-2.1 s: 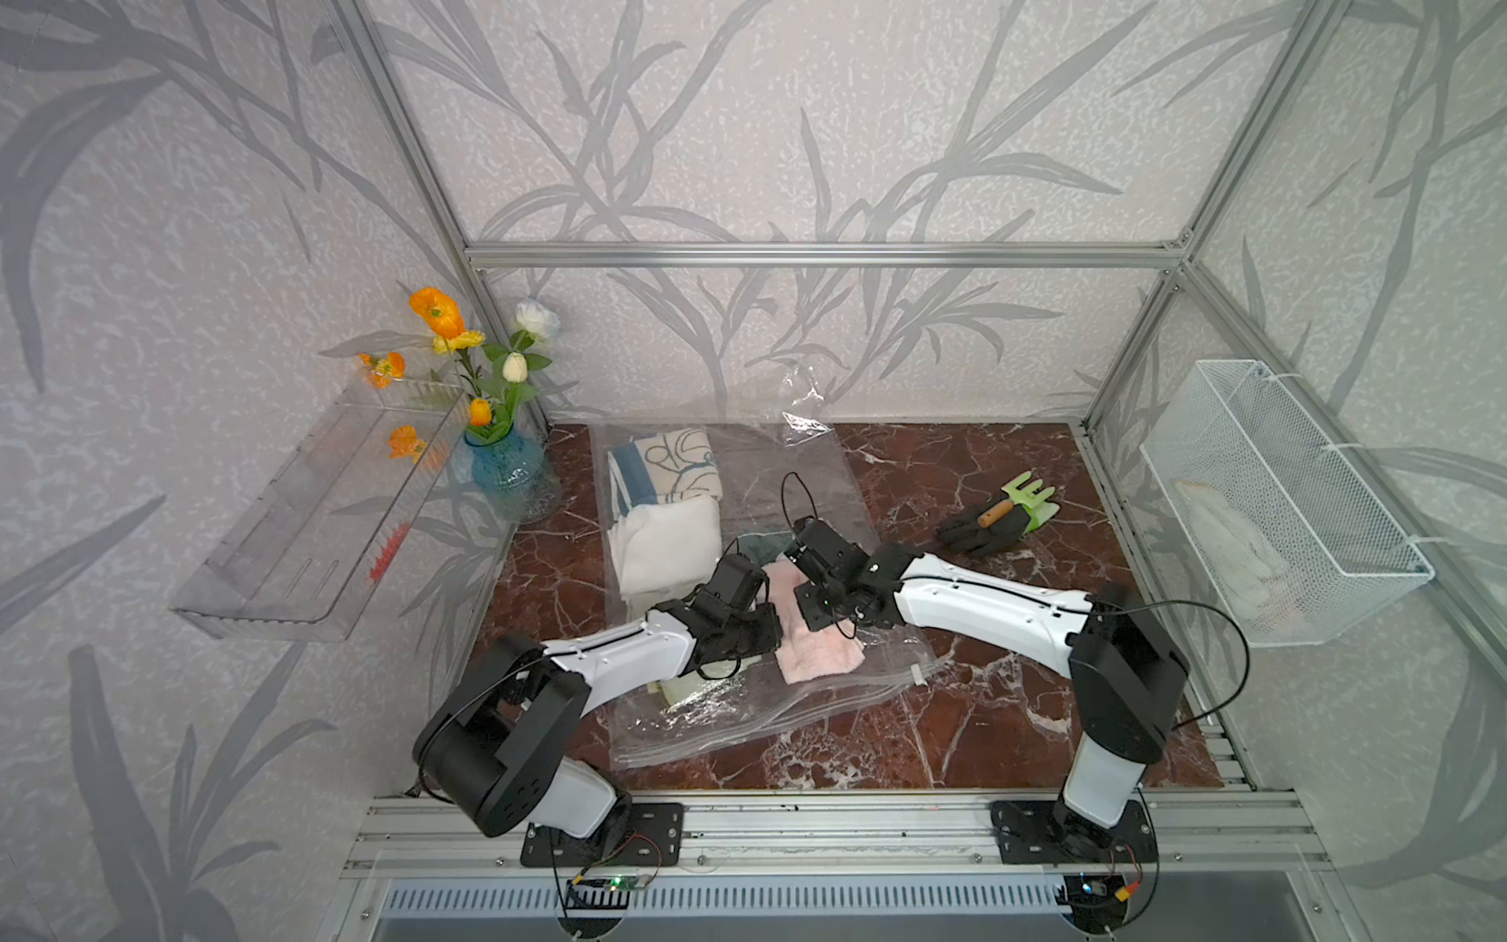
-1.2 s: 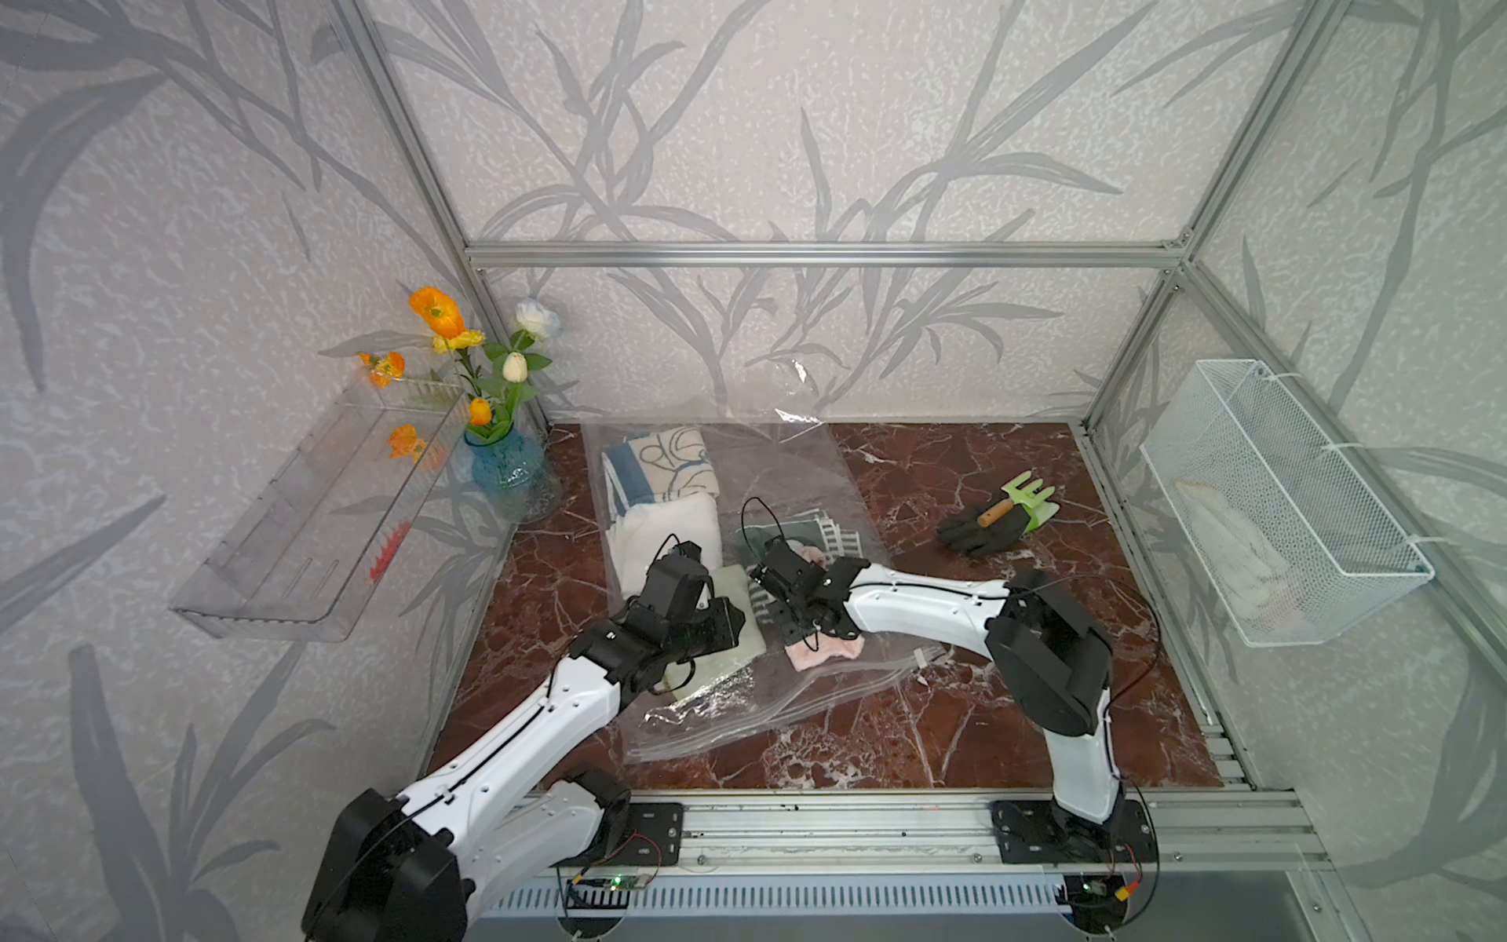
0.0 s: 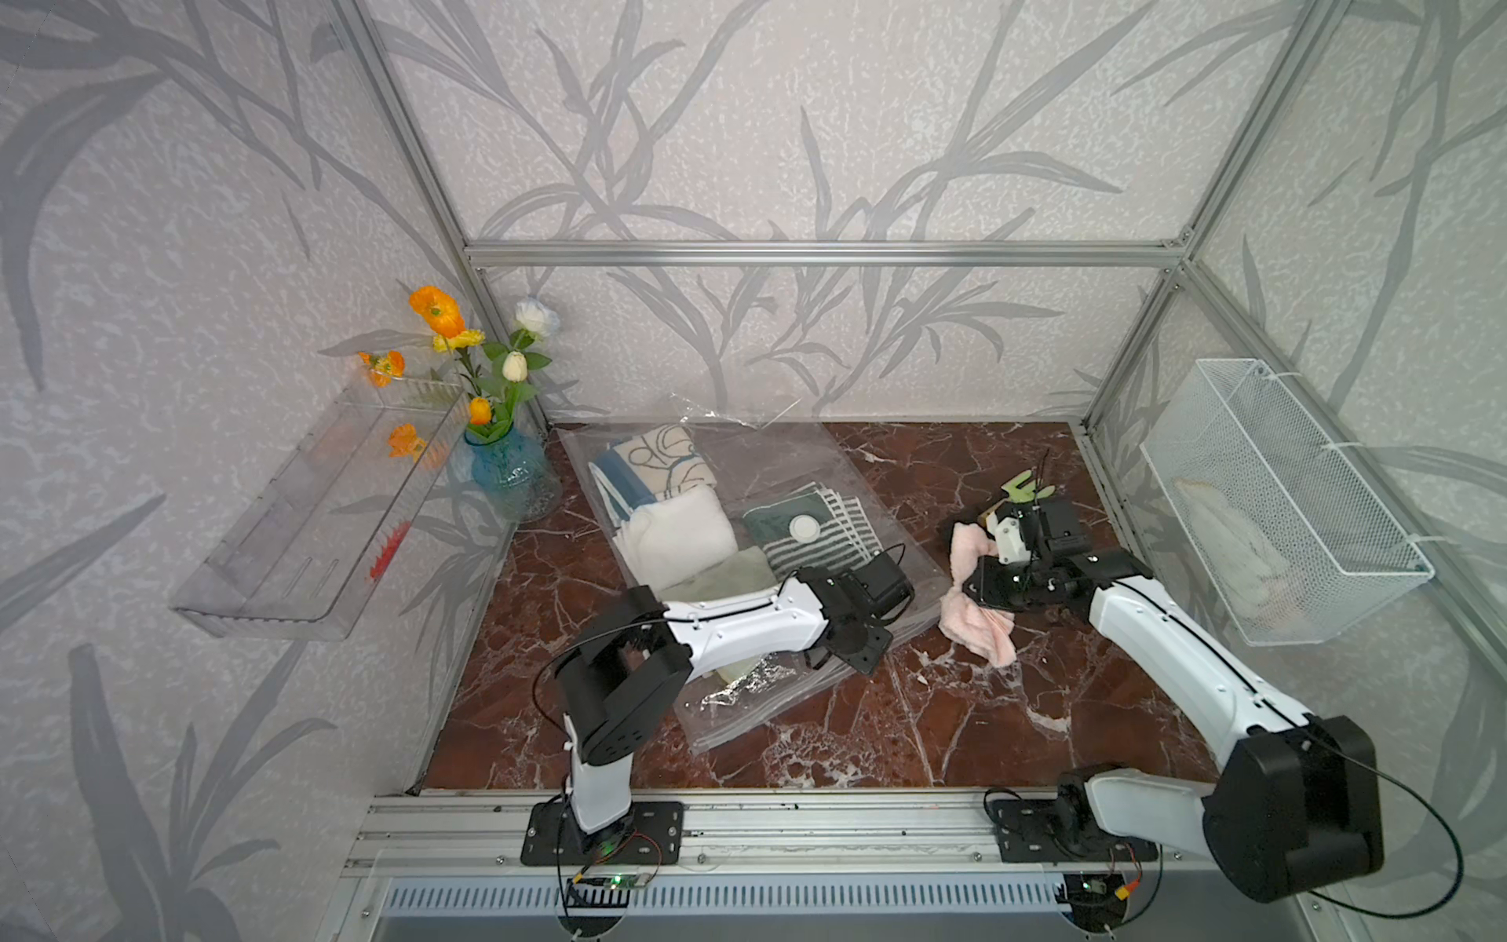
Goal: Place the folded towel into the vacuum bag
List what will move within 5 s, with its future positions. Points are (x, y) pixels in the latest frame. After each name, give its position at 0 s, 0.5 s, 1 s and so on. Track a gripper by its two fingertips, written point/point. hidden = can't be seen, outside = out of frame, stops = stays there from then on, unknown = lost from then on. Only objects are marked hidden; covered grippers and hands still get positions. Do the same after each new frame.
pink towel: (972, 598) (951, 636) (897, 678) (896, 664) (900, 663) (906, 676) (896, 661) (879, 644) stops
robot's left gripper: (841, 634)/(872, 654) (836, 624)/(838, 626) (843, 582)/(844, 582) (839, 578)/(840, 578) (846, 595)/(847, 595) (853, 596)/(853, 597) (853, 596)/(854, 596) (849, 581)/(850, 581) (860, 584)/(861, 584) (866, 602)/(867, 602) (868, 607)/(869, 607)
robot's right gripper: (964, 589)/(974, 591) (938, 631)/(948, 631) (882, 681)/(890, 676) (847, 659)/(882, 640) (891, 675)/(934, 674) (898, 682)/(927, 683) (893, 671)/(902, 668) (872, 646)/(881, 642) (866, 638)/(913, 631) (903, 680)/(942, 699) (898, 637)/(904, 644)

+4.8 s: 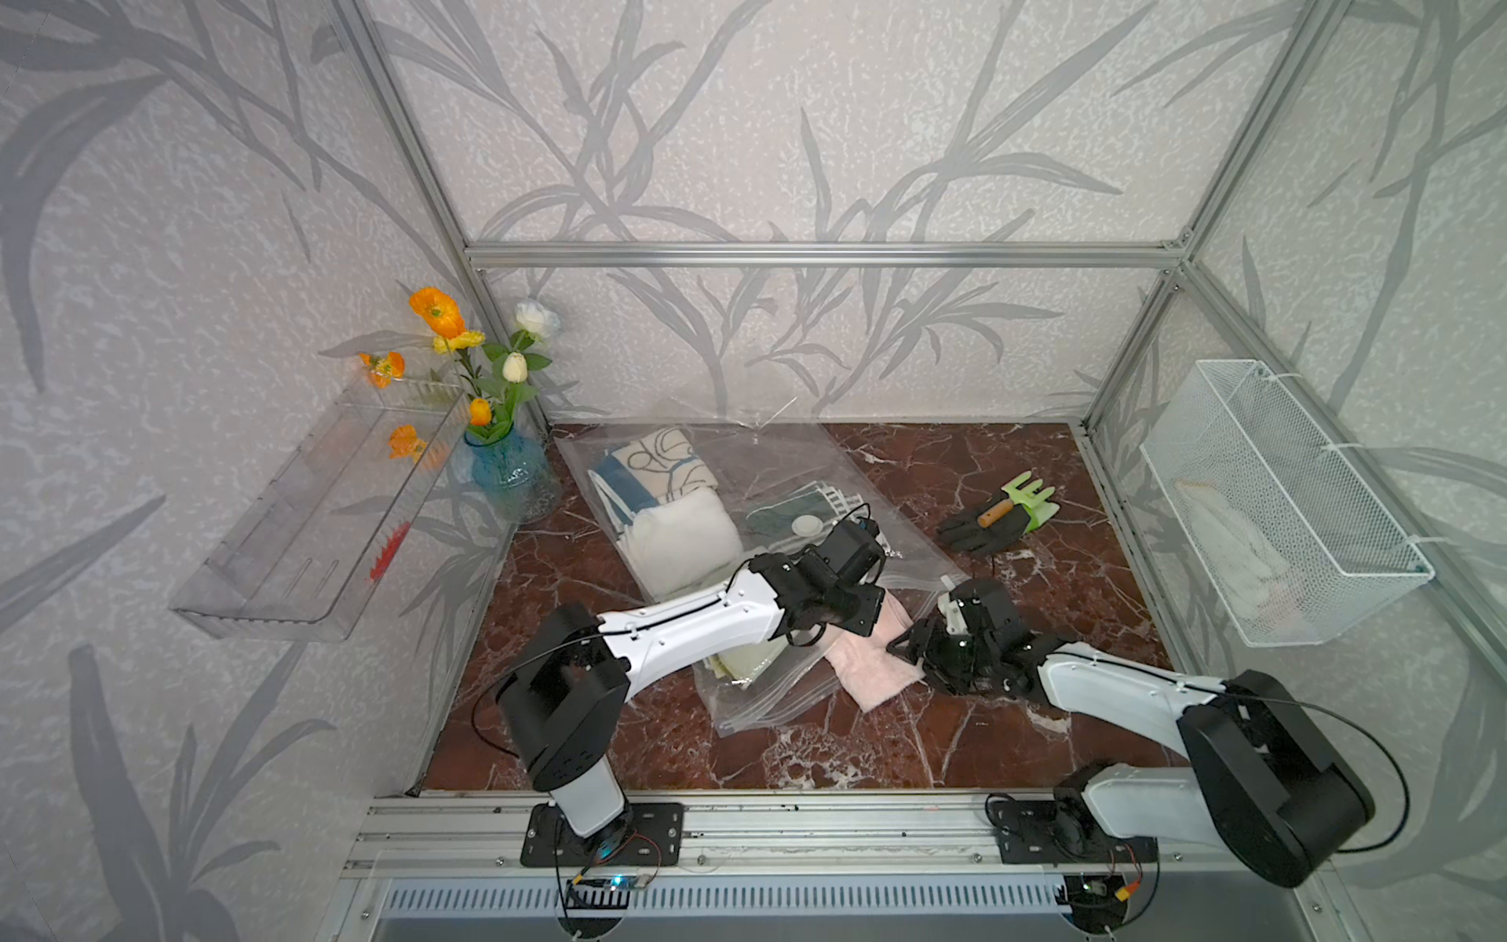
pink towel: (869, 650) (888, 619) (874, 598) (867, 586) (861, 575) (848, 572) stops
green striped towel: (808, 530) (808, 530) (794, 513) (788, 509) stops
robot's left gripper: (868, 607)/(869, 607) (870, 609)/(870, 609) (872, 613)/(873, 613) (870, 612)/(883, 618) (820, 596)/(833, 597) (794, 649)/(810, 650) (780, 659)/(816, 669) (766, 708)/(812, 735) (759, 701)/(791, 731) (753, 692)/(779, 723) (735, 716)/(761, 750)
robot's right gripper: (889, 648)/(910, 668) (916, 612)/(918, 616) (883, 587)/(885, 591) (876, 576)/(895, 600) (896, 551)/(921, 556) (841, 582)/(854, 584) (944, 562)/(976, 584) (935, 574)/(959, 600) (930, 564)/(948, 588) stops

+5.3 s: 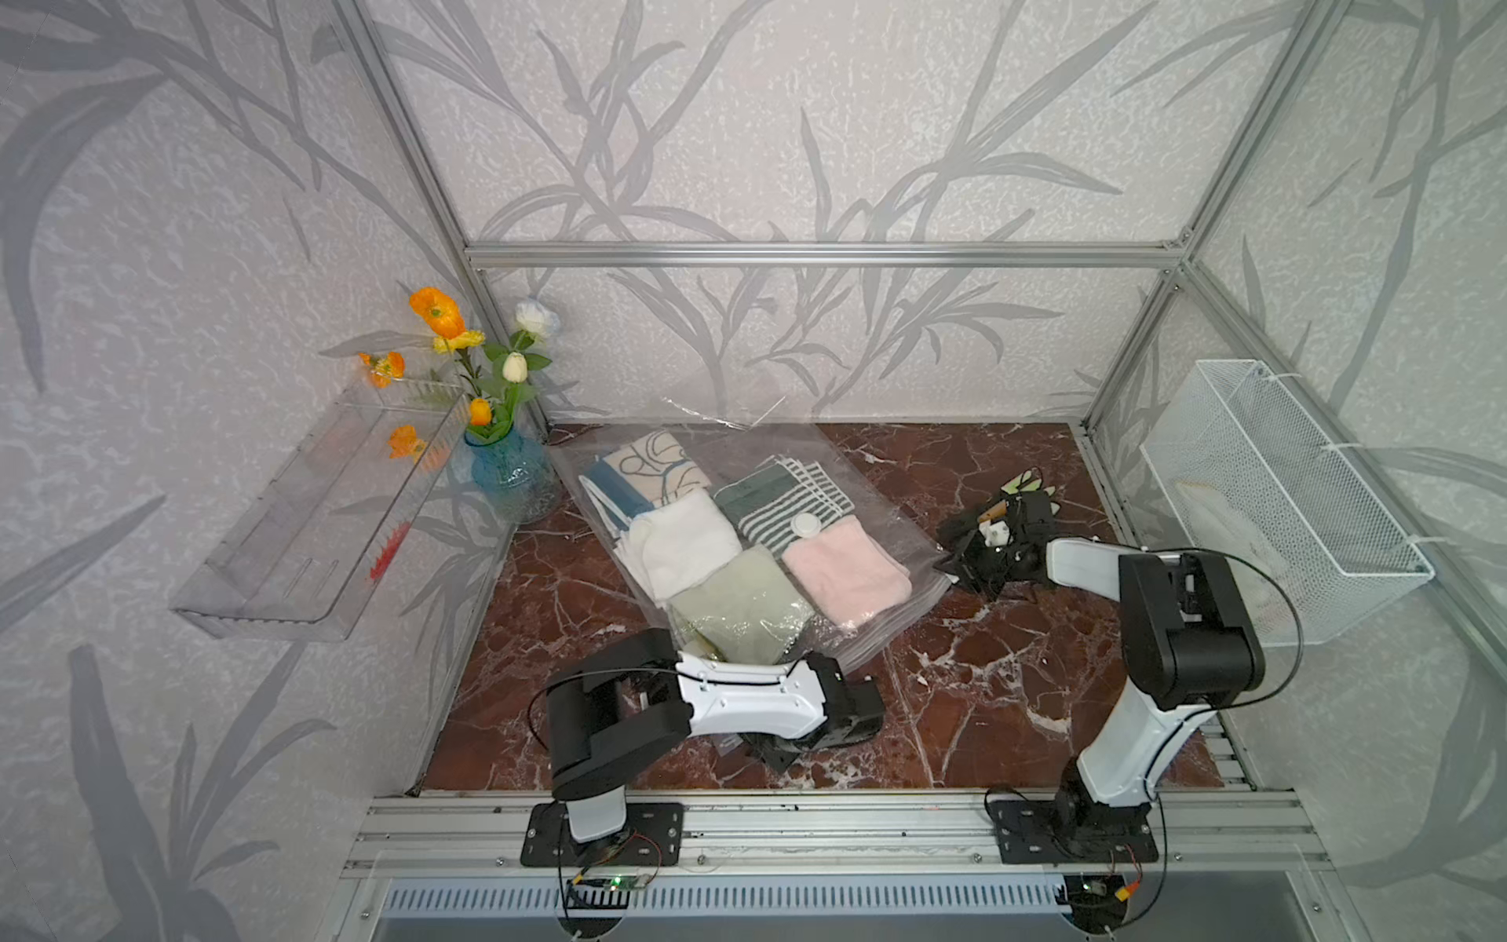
pink towel: (848, 572) (851, 505) (860, 473) (862, 484) (866, 493) (881, 482) (901, 538) (909, 553) (912, 564) (910, 571) (878, 571)
clear vacuum bag: (749, 565) (752, 521) (768, 499) (777, 500) (779, 507) (796, 508) (807, 538) (812, 556) (827, 584) (833, 601) (805, 595)
white towel: (678, 544) (703, 543) (734, 545) (727, 535) (732, 532) (731, 525) (753, 551) (753, 551) (745, 554) (736, 555) (716, 549)
pale green towel: (739, 608) (750, 574) (770, 557) (764, 549) (785, 565) (781, 556) (817, 604) (826, 612) (826, 623) (825, 628) (792, 619)
green striped towel: (782, 504) (780, 492) (795, 487) (797, 484) (803, 488) (816, 487) (832, 504) (834, 504) (832, 504) (831, 504) (816, 499)
cream and blue patterned towel: (640, 480) (663, 492) (690, 501) (689, 498) (693, 499) (694, 495) (692, 497) (692, 497) (692, 500) (692, 501) (683, 485)
robot's left gripper: (739, 723)/(746, 733) (729, 634)/(729, 635) (715, 593)/(716, 594) (694, 553)/(695, 553) (721, 568)/(722, 569) (725, 545)/(726, 546) (780, 604)/(781, 605) (784, 603)/(805, 610) (804, 603)/(828, 609) (800, 629)/(823, 632) (739, 599)/(762, 598)
robot's right gripper: (933, 567)/(938, 574) (929, 460)/(931, 463) (934, 372)/(936, 376) (932, 382)/(934, 385) (957, 399)/(960, 402) (978, 404)/(979, 407) (992, 483)/(994, 487) (997, 497)/(1012, 512) (991, 489)/(1024, 500) (927, 580)/(942, 583) (877, 603)/(889, 605)

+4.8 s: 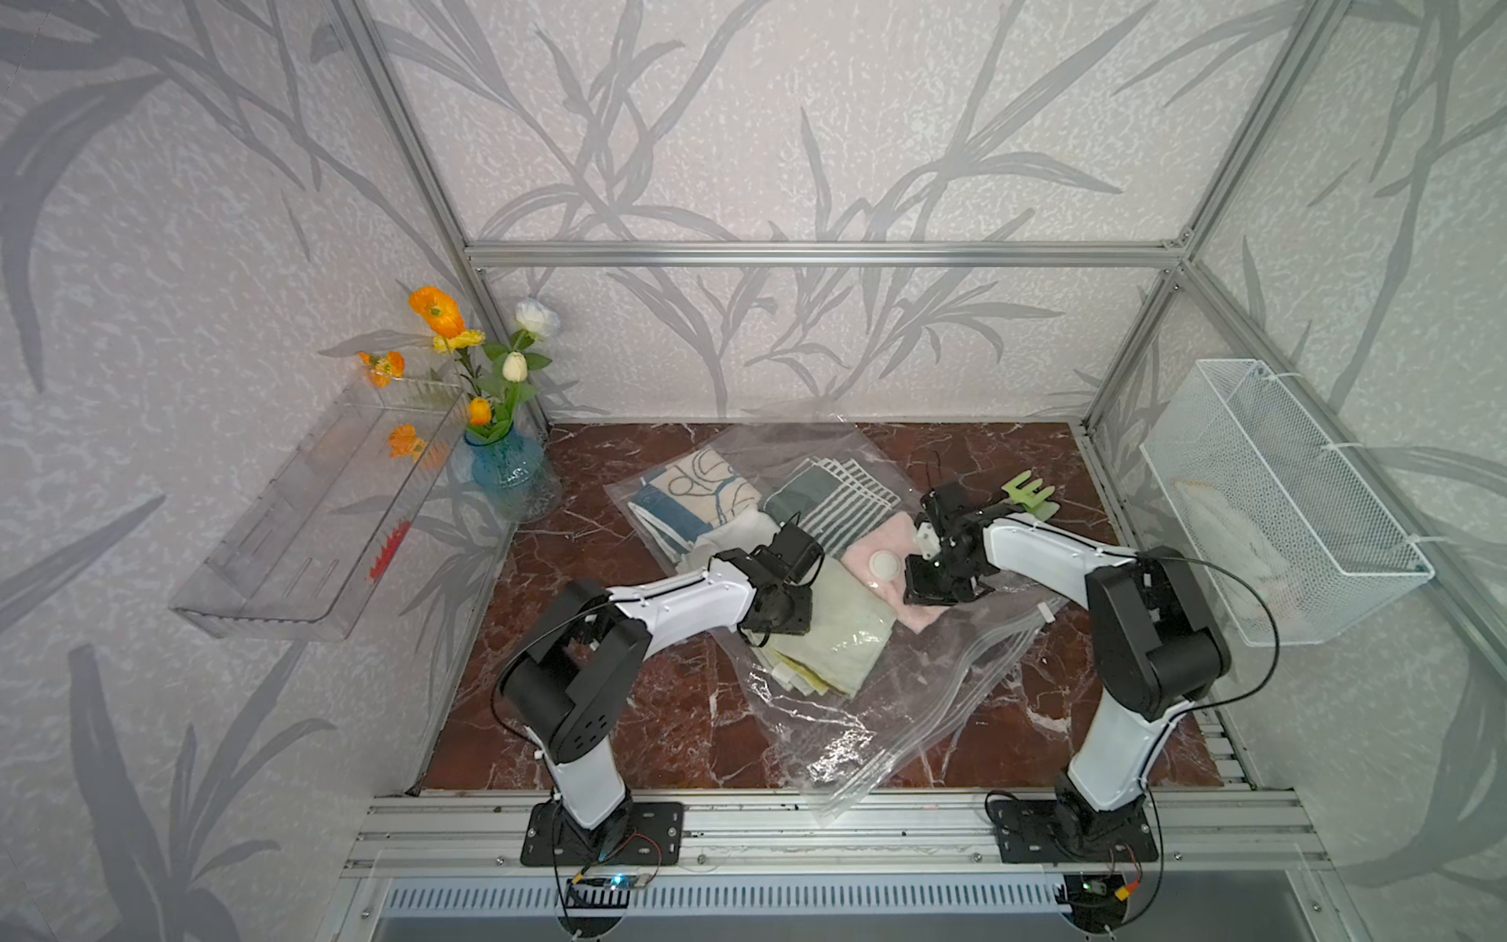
pink towel: (904, 572) (850, 570) (841, 570) stops
clear vacuum bag: (829, 601) (780, 589) (772, 589) (772, 589) (772, 589) (772, 589) (772, 589) (772, 588) (770, 585) (763, 580) (751, 575)
white towel: (730, 553) (698, 541) (683, 530) stops
pale green towel: (822, 626) (759, 612) (741, 609) (739, 605) (739, 603) (739, 603) (739, 603) (739, 603) (739, 603) (736, 605) (727, 612)
green striped towel: (831, 504) (798, 494) (789, 492) stops
cream and blue patterned towel: (692, 499) (672, 470) stops
robot's left gripper: (776, 618)/(798, 619) (682, 570)/(706, 566) (762, 592)/(787, 592) (734, 635)/(759, 635) (857, 612)/(893, 643) (911, 636)/(933, 681) (913, 629)/(934, 674) (911, 629)/(934, 675) (892, 618)/(910, 650) (884, 608)/(885, 609) (841, 594)/(841, 594)
robot's right gripper: (904, 602)/(917, 603) (826, 594)/(841, 600) (860, 600)/(875, 603) (888, 606)/(908, 616) (960, 636)/(987, 663) (956, 631)/(966, 647) (957, 629)/(959, 633) (957, 621)/(957, 622) (955, 613)/(956, 614) (955, 556)/(969, 573) (913, 599)/(940, 578)

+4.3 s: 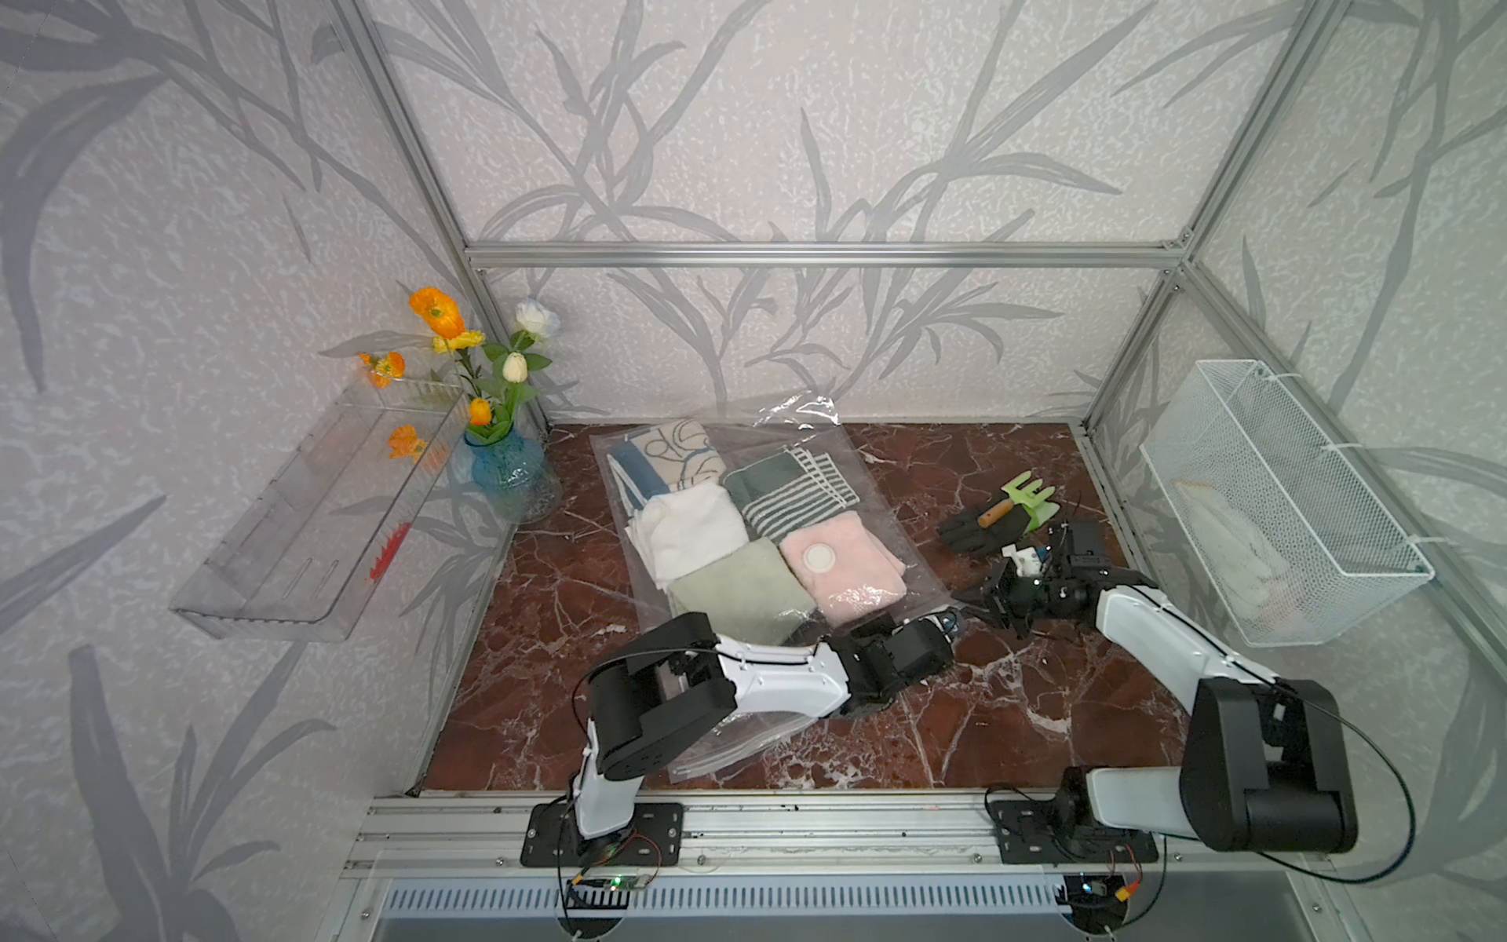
clear vacuum bag: (768, 582) (756, 577) (744, 572) (732, 568) stops
pale green towel: (739, 603) (731, 609) (722, 615) stops
robot's left gripper: (896, 625)/(897, 627) (855, 588)/(856, 589) (839, 610)/(839, 611) (841, 630)/(841, 631) (840, 631)/(840, 632) (838, 622)/(838, 623) (837, 619)/(838, 619) (838, 622)/(839, 623) (839, 624)/(839, 624) (856, 585)/(867, 605) (877, 587)/(880, 591)
robot's right gripper: (953, 594)/(957, 603) (948, 553)/(975, 557) (911, 604)/(932, 572) (897, 601)/(910, 571) (890, 603)/(894, 591) (887, 602)/(888, 601) (887, 611)/(892, 591) (888, 603)/(898, 574) (887, 585)/(887, 584) stops

